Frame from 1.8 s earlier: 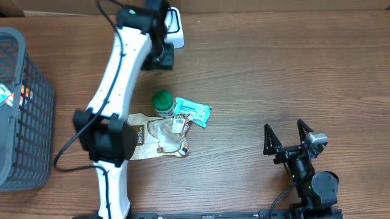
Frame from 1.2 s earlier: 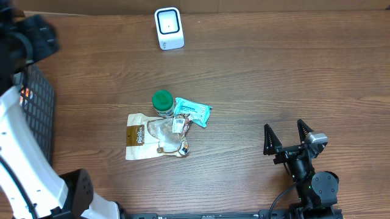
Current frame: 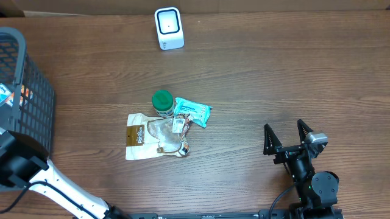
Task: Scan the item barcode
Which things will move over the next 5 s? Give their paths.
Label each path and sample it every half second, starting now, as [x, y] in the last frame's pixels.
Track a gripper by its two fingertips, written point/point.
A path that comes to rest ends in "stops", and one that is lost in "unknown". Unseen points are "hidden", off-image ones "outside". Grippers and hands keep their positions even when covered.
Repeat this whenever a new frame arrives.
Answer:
orange tissue pack: [19, 96] [19, 96] hidden hidden hidden hidden [191, 78] [202, 94] [215, 113] [226, 129] [226, 129]
robot's left gripper: outside outside/[12, 81] [11, 104]/[27, 91] [19, 101]/[22, 98] [19, 100]/[20, 99] [5, 63]/[6, 62] [164, 73]/[166, 73] [213, 107]/[215, 107] [209, 111]/[224, 114] [145, 58]/[166, 57] [2, 78]/[23, 63]

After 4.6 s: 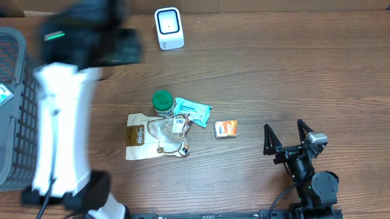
small teal tissue pack: [2, 94] [2, 94] [2, 94] [2, 94] [2, 94] [2, 94] [9, 101] [26, 119] [26, 119] [27, 120] [29, 122]
robot's left gripper: [111, 54]/[134, 50] outside/[7, 70] outside outside/[1, 94] outside/[4, 95] outside/[2, 98] [1, 103]/[1, 103] outside outside [15, 119]/[23, 109] [25, 120]/[25, 120]

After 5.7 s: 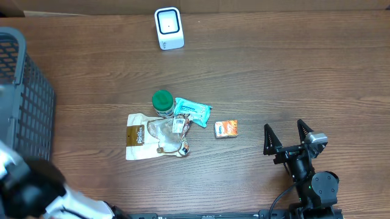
small teal tissue pack: hidden [55, 62] [115, 115] stops
robot's left gripper: outside [48, 59]/[49, 59] [141, 82]/[142, 82] [145, 80]/[146, 80] [99, 62]/[113, 60] [43, 71]/[72, 61] [38, 73]/[79, 60] [38, 73]/[79, 60] [38, 73]/[79, 60] [38, 73]/[79, 60] [34, 68]/[76, 58]

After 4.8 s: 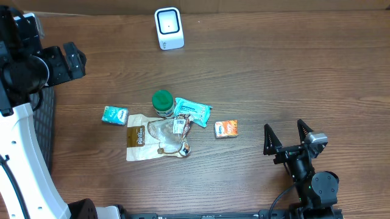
robot's left gripper: [38, 73]/[79, 60] [1, 79]/[43, 63] outside/[29, 72] stops
robot's right gripper: [265, 128]/[295, 123] [265, 128]/[295, 123] [265, 128]/[295, 123] [265, 128]/[295, 123] [265, 128]/[295, 123] [265, 128]/[295, 123] [266, 128]/[296, 123] [255, 132]/[283, 121] [236, 107]/[259, 103] [208, 119]/[215, 120] [209, 127]/[212, 128]

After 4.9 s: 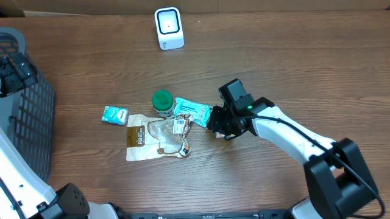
orange tissue pack: [226, 129] [226, 130] [251, 119] [256, 114] [257, 115] [261, 116] [265, 115] stops
robot's right gripper: [208, 126]/[211, 127] [214, 134]/[217, 135] [241, 120]/[247, 121] [237, 98]/[243, 98] [234, 111]/[241, 112] [245, 121]/[252, 122] [263, 109]/[271, 111] [276, 113]/[281, 117] [268, 120]/[273, 123] [269, 119]/[269, 119] [271, 121]/[271, 121]

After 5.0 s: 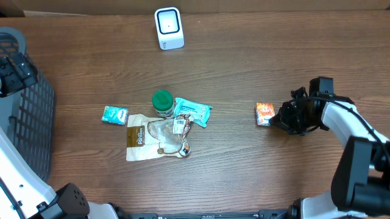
orange tissue pack: [265, 114] [254, 116] [255, 116] [253, 111] [246, 99] [239, 87] [238, 76] [234, 72] [223, 72] [212, 71] [212, 80]
robot's right gripper: [271, 121]/[271, 121] [260, 121]/[265, 122] [260, 115]/[270, 119] [257, 120]/[265, 124] [252, 123]/[252, 123] [242, 96]/[242, 96] [243, 84]/[243, 85] [235, 83]/[235, 83] [221, 84]/[221, 84] [217, 80]/[217, 80] [219, 97]/[219, 97]

